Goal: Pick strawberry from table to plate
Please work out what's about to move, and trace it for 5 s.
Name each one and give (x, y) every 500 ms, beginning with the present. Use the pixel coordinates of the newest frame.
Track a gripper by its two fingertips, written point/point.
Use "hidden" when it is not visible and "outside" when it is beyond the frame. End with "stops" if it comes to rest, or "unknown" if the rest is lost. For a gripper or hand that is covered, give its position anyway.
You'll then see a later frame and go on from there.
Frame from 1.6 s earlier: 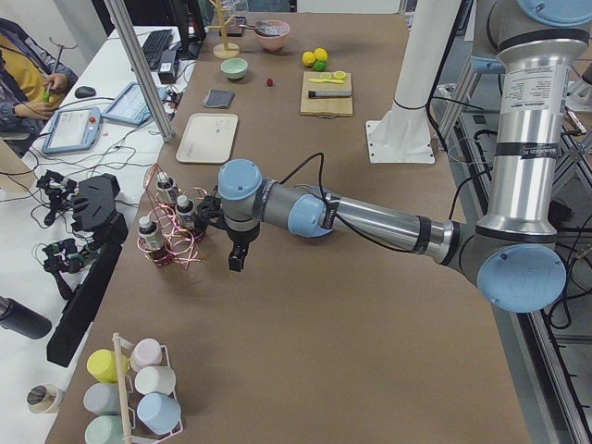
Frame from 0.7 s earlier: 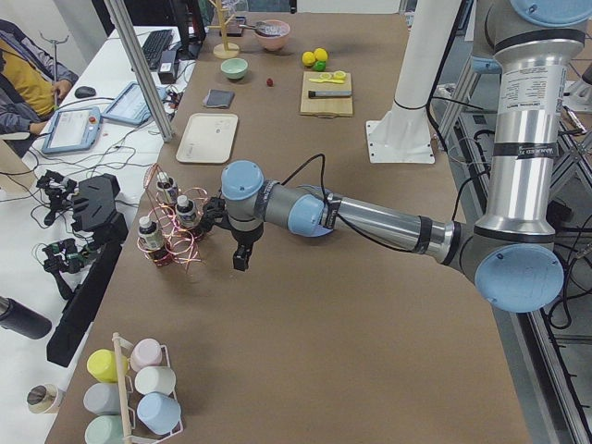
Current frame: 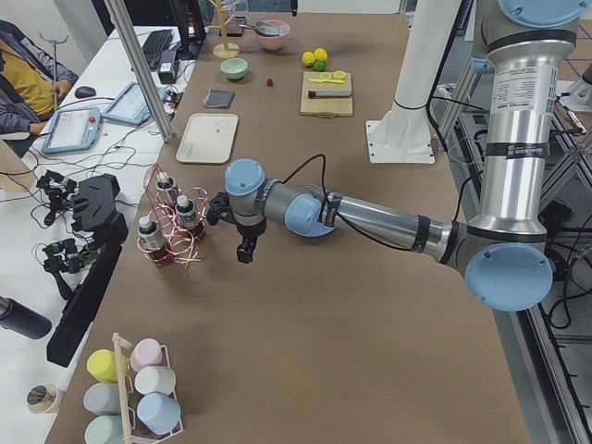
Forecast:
blue plate: (311, 213) (311, 213) (311, 213) (311, 213) (311, 213) (309, 211) (300, 197) (291, 183) (283, 149) (283, 135) (287, 131)
robot's left gripper: (249, 260)/(261, 234) (263, 247)/(270, 223) (283, 234)/(288, 212) (292, 233)/(296, 211) (296, 242)/(301, 221) (299, 240)/(302, 227) (301, 234)/(301, 233) (289, 207)/(289, 206) (280, 164)/(280, 164) (288, 150)/(288, 149) (291, 148)/(291, 148)
robot's right gripper: (296, 19)/(295, 12) (295, 23)/(293, 15) (292, 31)/(291, 24) (289, 39)/(288, 32) (290, 47)/(288, 40) (291, 51)/(289, 43) (290, 51)/(287, 43) (281, 54)/(278, 46) (270, 68)/(268, 60) (269, 80)/(267, 72) (271, 86)/(268, 78)

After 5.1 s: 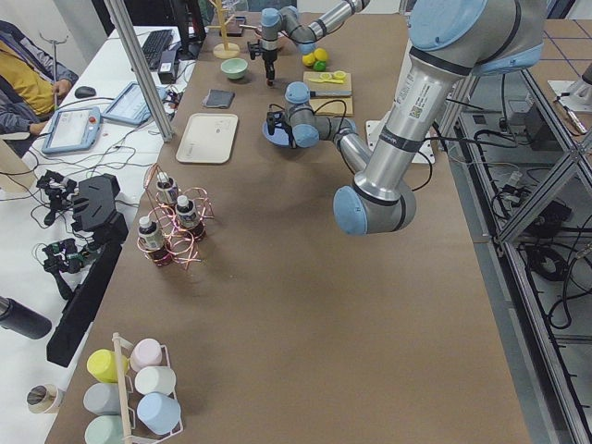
red strawberry: (269, 82) hidden hidden hidden hidden hidden hidden (289, 135) stops
robot's left gripper: (292, 148)/(292, 147) (291, 150)/(290, 143) (277, 159)/(276, 141) (259, 167)/(259, 148) (252, 172)/(252, 152) (250, 177)/(249, 157) (244, 180)/(244, 159) (217, 196)/(221, 173) (200, 230)/(210, 203) (206, 250)/(216, 222) (215, 265)/(225, 236)
robot's right gripper: (271, 87)/(269, 80) (269, 85)/(268, 82) (269, 94)/(268, 91) (284, 123)/(283, 120) (289, 133)/(288, 129) (290, 136)/(289, 132) (288, 133)/(286, 125) (267, 92)/(267, 83) (254, 38)/(256, 29) (266, 6)/outside outside

